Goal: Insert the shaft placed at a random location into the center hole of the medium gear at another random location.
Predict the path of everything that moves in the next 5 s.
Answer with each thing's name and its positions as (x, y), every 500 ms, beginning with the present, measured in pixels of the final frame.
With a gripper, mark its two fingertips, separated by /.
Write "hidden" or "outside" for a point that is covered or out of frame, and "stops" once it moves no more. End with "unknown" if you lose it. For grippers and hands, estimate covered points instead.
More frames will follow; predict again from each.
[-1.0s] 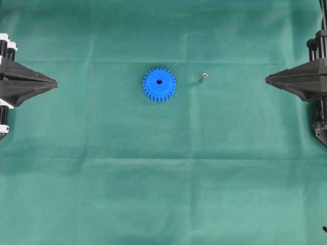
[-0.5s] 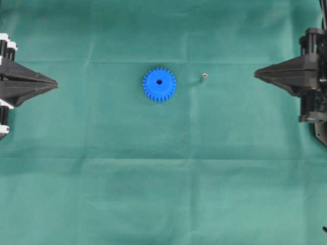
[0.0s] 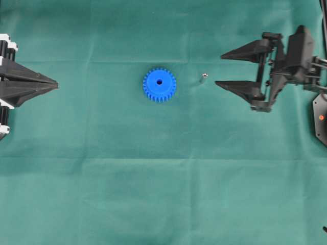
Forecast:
small metal shaft: (204, 78) (204, 78) (204, 78) (203, 77) (203, 71) (194, 71) (178, 74) (162, 76) (159, 79) (159, 79) (159, 72)
right gripper: (221, 57)/(215, 83) (205, 64)/(199, 87) (203, 68)/(198, 85) (201, 72)/(200, 78) (201, 66)/(199, 73) (191, 65)/(190, 72) (175, 68)/(174, 75) (159, 71)/(157, 78) (156, 73)/(154, 80) (156, 73)/(154, 80) (155, 67)/(154, 74)

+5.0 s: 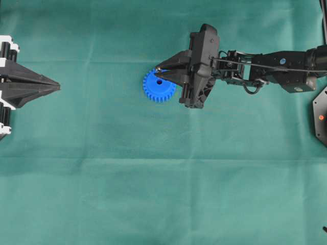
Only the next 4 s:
small metal shaft: (159, 71) (158, 76) (159, 75) (159, 73) (159, 78) (159, 78) (159, 80) stops
right gripper: (155, 67)/(154, 74) (155, 70)/(153, 77) (156, 69)/(154, 77) (156, 68)/(154, 75) (156, 73)/(154, 80) (156, 73)/(154, 80) (157, 71)/(154, 83) stops

